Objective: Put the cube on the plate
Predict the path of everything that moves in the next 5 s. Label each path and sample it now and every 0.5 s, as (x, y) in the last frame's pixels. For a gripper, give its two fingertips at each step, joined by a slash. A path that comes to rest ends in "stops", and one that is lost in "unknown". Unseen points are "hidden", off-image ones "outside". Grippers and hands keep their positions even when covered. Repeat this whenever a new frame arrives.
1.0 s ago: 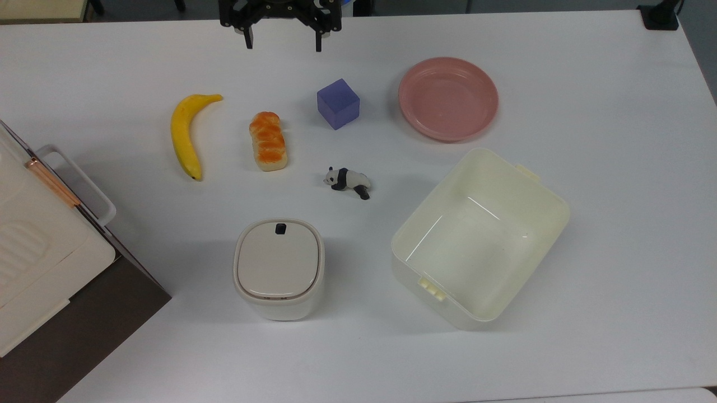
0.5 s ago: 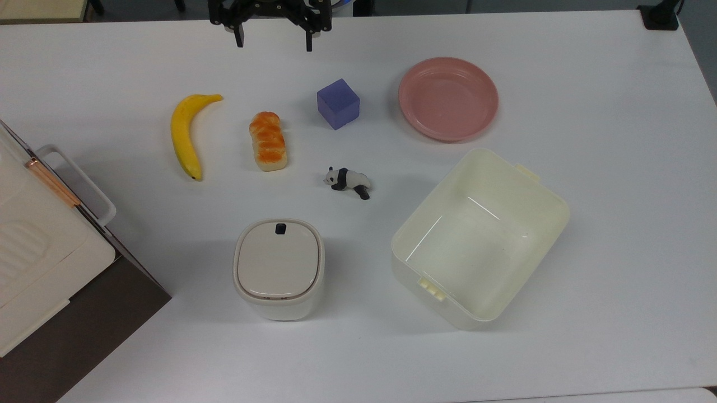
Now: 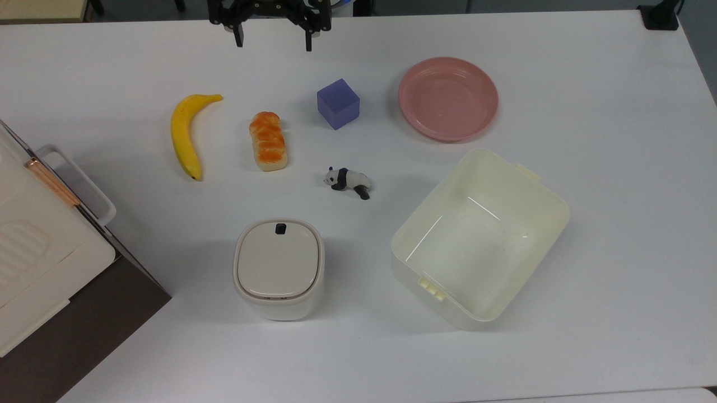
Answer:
purple cube: (338, 104) (338, 104) (338, 104) (338, 104) (338, 104) (340, 102) (356, 93) (408, 88) (446, 96) stops
gripper: (244, 41)/(306, 46) (246, 44)/(308, 47) (276, 73)/(333, 66) (308, 89)/(356, 74) (320, 108)/(360, 90) (331, 110)/(358, 97) (344, 101)/(366, 89) (408, 86)/(430, 75) (437, 88)/(472, 72) (407, 96)/(450, 85) (302, 69)/(359, 73)

